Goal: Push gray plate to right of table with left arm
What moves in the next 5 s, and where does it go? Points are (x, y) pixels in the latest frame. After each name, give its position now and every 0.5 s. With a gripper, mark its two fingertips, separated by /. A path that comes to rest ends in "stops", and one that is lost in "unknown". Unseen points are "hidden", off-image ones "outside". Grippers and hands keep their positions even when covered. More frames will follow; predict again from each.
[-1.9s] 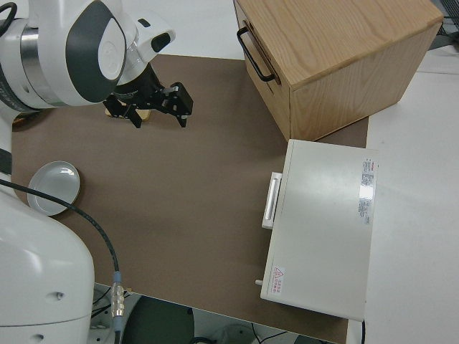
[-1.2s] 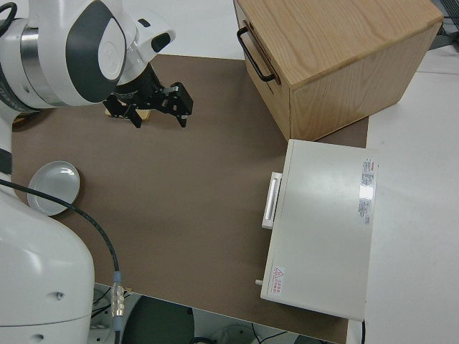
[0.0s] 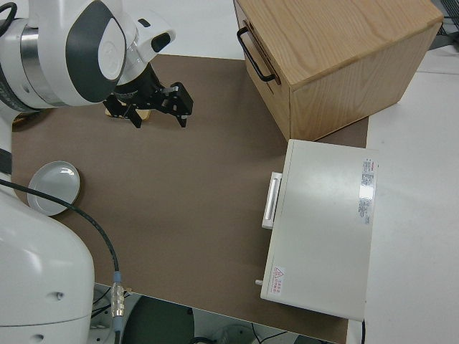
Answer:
gray plate: (54, 188) (54, 188) (54, 188) (54, 188) (54, 188) (56, 188) (57, 188) (59, 188) (61, 188) (64, 188) (89, 191)
left gripper: outside outside (13, 170)/(3, 176) (24, 178)/(12, 182) (32, 183)/(20, 187) (37, 186)/(26, 189) (41, 189)/(32, 191) (44, 190)/(36, 192) (44, 189)/(37, 191) (45, 189)/(39, 191) (68, 192)/(63, 193)

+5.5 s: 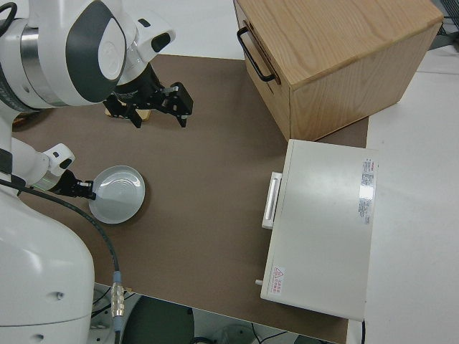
gray plate: (117, 194) (135, 194) (152, 193) (164, 194) (166, 194) stops
left gripper: (95, 197)/(90, 196) (112, 198)/(108, 197) (128, 199)/(125, 198) (141, 200)/(136, 199) (147, 198)/(135, 199) (152, 196)/(134, 200) (142, 187)/(119, 191) (118, 170)/(89, 172) outside outside outside

